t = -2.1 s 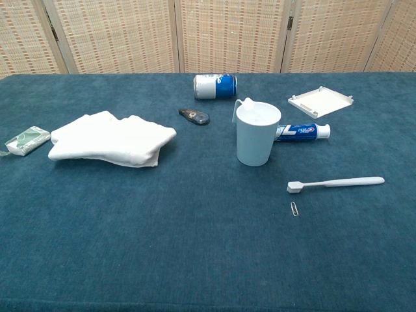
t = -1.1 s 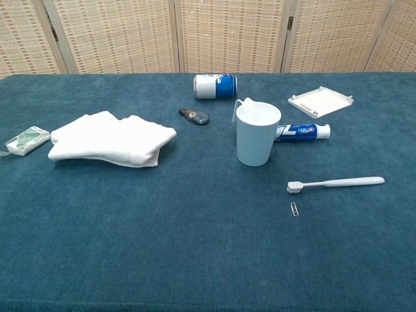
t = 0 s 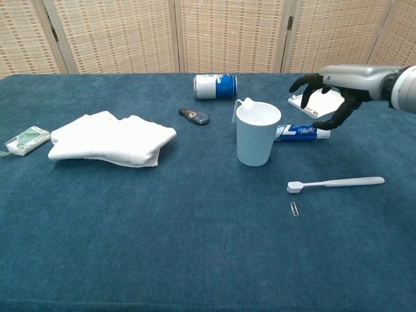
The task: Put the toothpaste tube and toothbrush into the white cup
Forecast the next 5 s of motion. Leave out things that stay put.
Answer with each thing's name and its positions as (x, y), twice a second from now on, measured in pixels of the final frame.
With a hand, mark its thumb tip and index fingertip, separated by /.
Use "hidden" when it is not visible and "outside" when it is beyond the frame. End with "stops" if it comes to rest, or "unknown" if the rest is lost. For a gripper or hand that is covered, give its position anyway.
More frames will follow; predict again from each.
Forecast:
blue and white toothpaste tube: (294, 133) (294, 133) (294, 133) (297, 134) (308, 127) (313, 79) (269, 44) (237, 49) (235, 67) (243, 83) (247, 96)
right robot hand: (313, 125)/(291, 91) (285, 135)/(266, 106) (276, 142)/(265, 120) (276, 139)/(267, 121) (285, 127)/(277, 112) (301, 74)/(295, 56) (263, 29)/(266, 13) (233, 39)/(234, 16) (232, 57)/(232, 36) (240, 74)/(240, 52) (247, 89)/(248, 63)

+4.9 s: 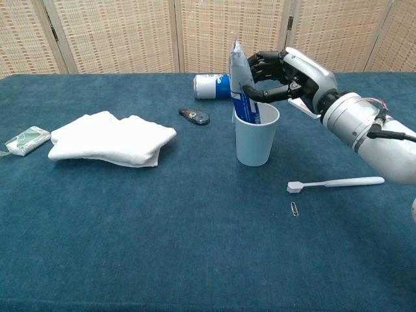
blue and white toothpaste tube: (246, 94) (254, 104) stops
white toothbrush: (336, 183) (336, 183) (336, 183) (336, 183) (336, 183) (336, 183) (336, 183) (336, 183) (338, 177) (340, 139) (315, 73)
right robot hand: (244, 88)/(246, 64) (259, 94)/(258, 59) (299, 67)/(290, 26) (356, 99)/(340, 74) (368, 150)/(349, 130) (354, 179)/(335, 160) (335, 189)/(322, 173) (332, 191)/(325, 179) (334, 182)/(329, 173) (339, 144)/(336, 135) (314, 78)/(314, 68)

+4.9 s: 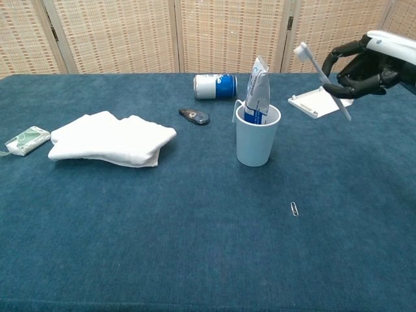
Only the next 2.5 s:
white toothbrush: (324, 81) (277, 40) (267, 53) (271, 62) (274, 72) (255, 108)
right robot hand: (324, 86)/(324, 76) (274, 44)/(274, 37) (264, 54)/(266, 47) (268, 62)/(268, 57) (275, 71)/(271, 64) (290, 72)/(280, 52)

